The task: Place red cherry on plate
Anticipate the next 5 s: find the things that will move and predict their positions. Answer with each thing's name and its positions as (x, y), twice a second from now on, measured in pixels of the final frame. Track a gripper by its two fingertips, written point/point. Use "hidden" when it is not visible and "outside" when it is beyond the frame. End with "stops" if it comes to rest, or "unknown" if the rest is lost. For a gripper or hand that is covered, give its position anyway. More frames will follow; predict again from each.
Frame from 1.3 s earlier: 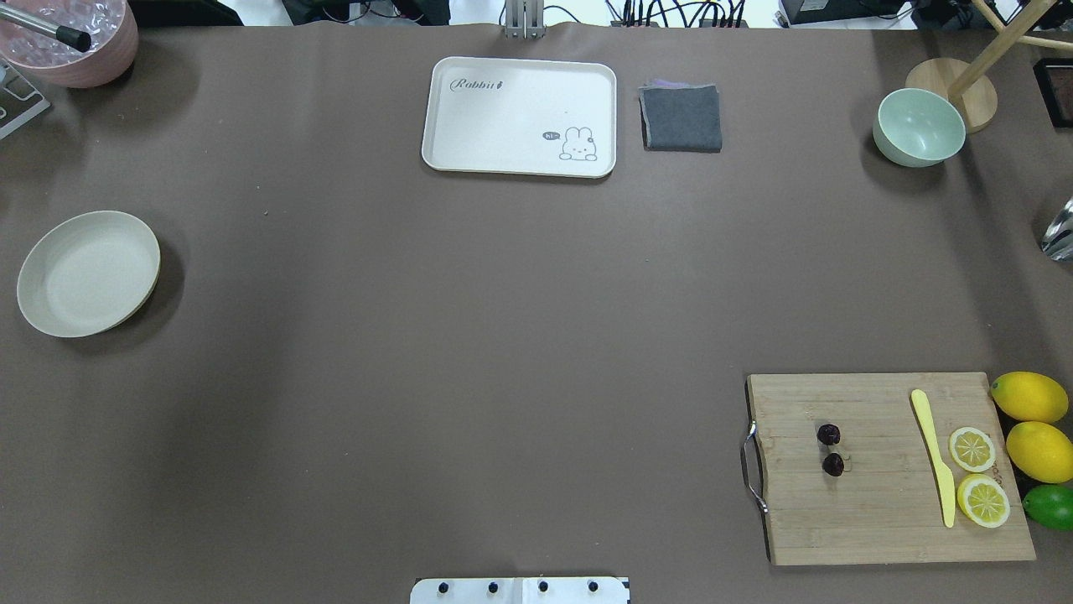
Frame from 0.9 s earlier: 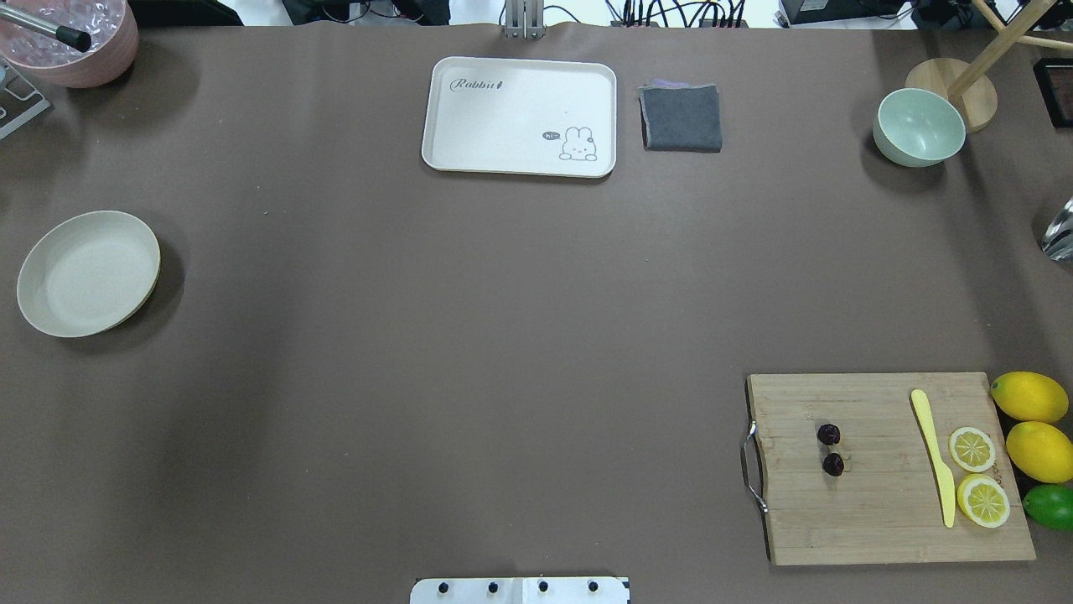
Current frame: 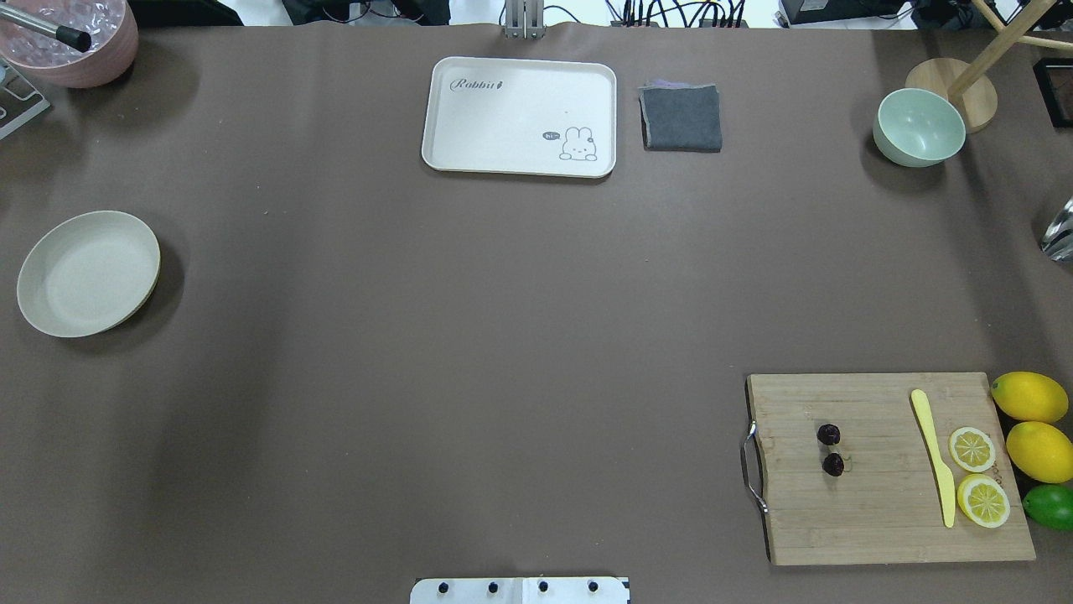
robot's left gripper: outside outside outside outside outside outside outside outside outside outside/(7, 258) (0, 277)/(48, 285)

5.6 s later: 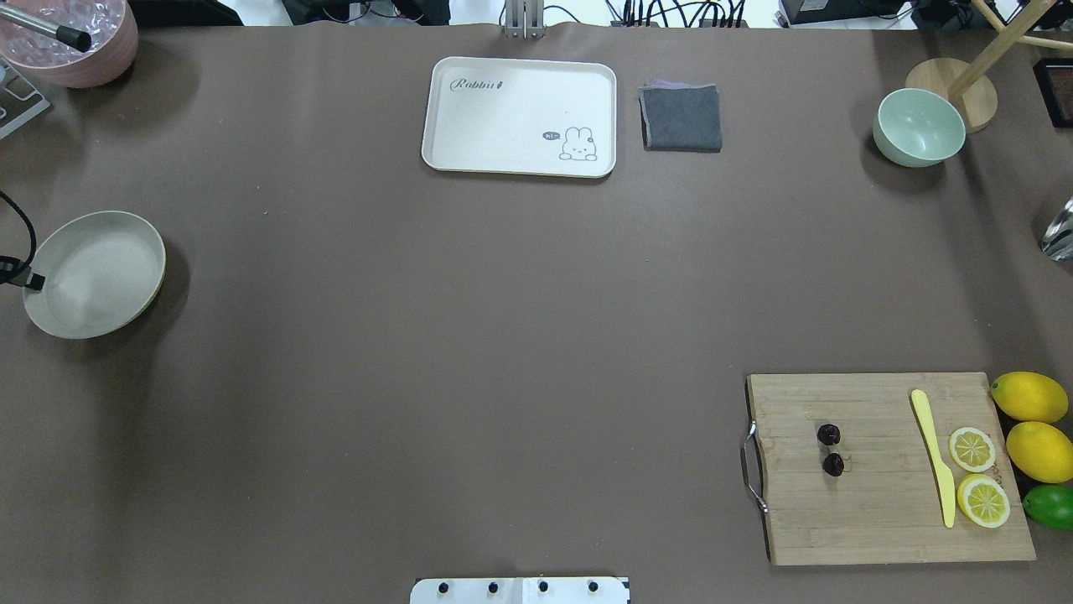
cream round plate: (94, 275) (84, 250) (94, 164) (219, 185) (347, 207) (473, 284) (527, 319) stops
robot's left gripper: (30, 282)/(44, 284) (23, 254)/(26, 254) (29, 172)/(31, 171) (134, 153)/(136, 152) (282, 231)/(285, 230) (413, 314)/(415, 312) (465, 346)/(468, 345) (461, 343)/(463, 342) (421, 320)/(456, 302) (364, 269)/(420, 251) (353, 255)/(411, 244)
robot's right gripper: outside outside outside (1024, 171)/outside (932, 218)/(1002, 237) (898, 252)/(969, 274) (867, 278)/(939, 300) (842, 303)/(913, 326) (825, 337)/(896, 356) (807, 388)/(879, 398) (822, 428)/(893, 431)

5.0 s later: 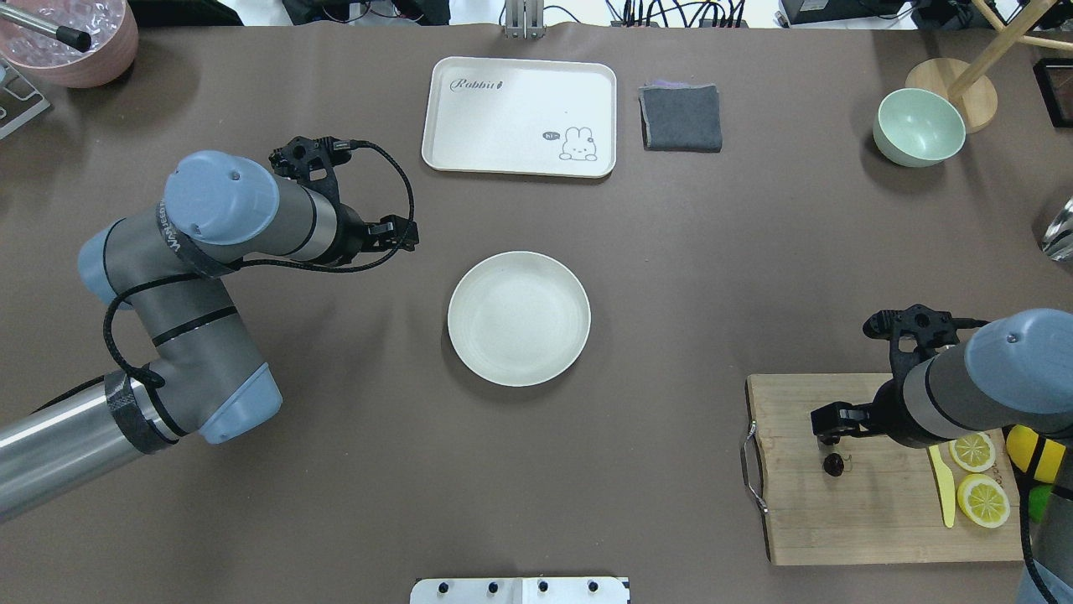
pair of dark red cherries: (830, 450) (830, 450) (830, 450) (833, 441) (807, 402) (705, 333) (579, 284) (521, 313) (508, 322) stops
robot's left gripper: (353, 255)/(411, 244) (350, 252)/(408, 241) (349, 251)/(407, 240) (349, 251)/(406, 240) (332, 225)/(390, 215) (254, 182)/(314, 177) (119, 172)/(182, 177) (0, 165)/(67, 172) outside/(20, 164) outside outside
robot's right gripper: (823, 430)/(894, 433) (823, 455)/(890, 456) (826, 462)/(868, 462) (845, 453)/(847, 453) (835, 422)/(837, 422) (716, 341)/(718, 341) (593, 291)/(595, 291) (525, 317)/(526, 317) (511, 320)/(523, 319) (548, 261)/(606, 258) (721, 215)/(788, 208)

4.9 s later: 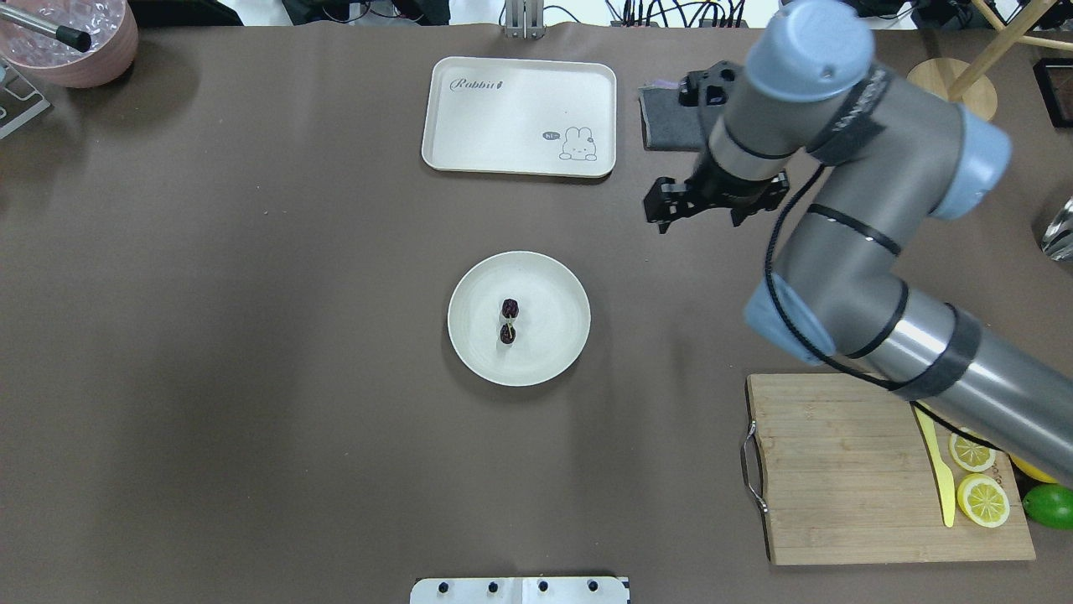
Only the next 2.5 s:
robot's right gripper: (672, 225)/(739, 218) (930, 173)/(999, 163) outside outside outside outside

